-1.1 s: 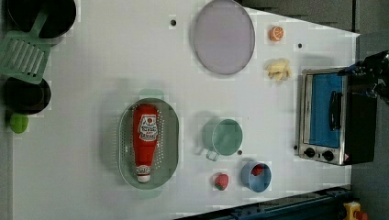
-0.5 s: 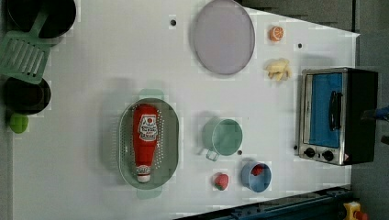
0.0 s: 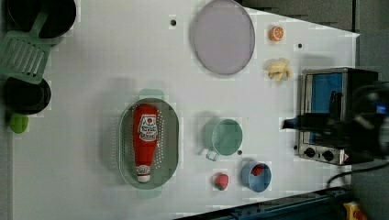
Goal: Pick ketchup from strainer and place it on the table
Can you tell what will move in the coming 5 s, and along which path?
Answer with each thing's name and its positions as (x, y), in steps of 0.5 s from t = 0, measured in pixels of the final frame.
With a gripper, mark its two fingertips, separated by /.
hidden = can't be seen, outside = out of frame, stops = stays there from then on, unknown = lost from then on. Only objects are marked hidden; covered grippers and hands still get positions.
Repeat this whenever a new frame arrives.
red ketchup bottle: (145, 140) (145, 140) (145, 140) (145, 140) (145, 136) (145, 132) (149, 129) (180, 125) (232, 105) (284, 84) (293, 87)
green oval strainer: (149, 143) (149, 143) (149, 143) (149, 143) (150, 140) (151, 135) (150, 133) (151, 136) stops
robot gripper: (283, 125)/(307, 124) (239, 132)/(260, 132) (195, 140)/(214, 141) (151, 148)/(167, 149) (144, 143)/(159, 144) (138, 137)/(153, 138) (140, 133)/(155, 134) (168, 131)/(184, 132) (221, 109)/(237, 109) (273, 86)/(290, 87) (282, 89)/(298, 89)

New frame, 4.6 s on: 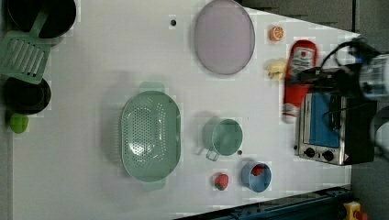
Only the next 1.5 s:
red ketchup bottle: (298, 78) (290, 90) (282, 102) (278, 109)
robot gripper: (288, 80)/(305, 81) (280, 92)/(296, 93) (272, 103)/(287, 105) (268, 110)/(283, 111)

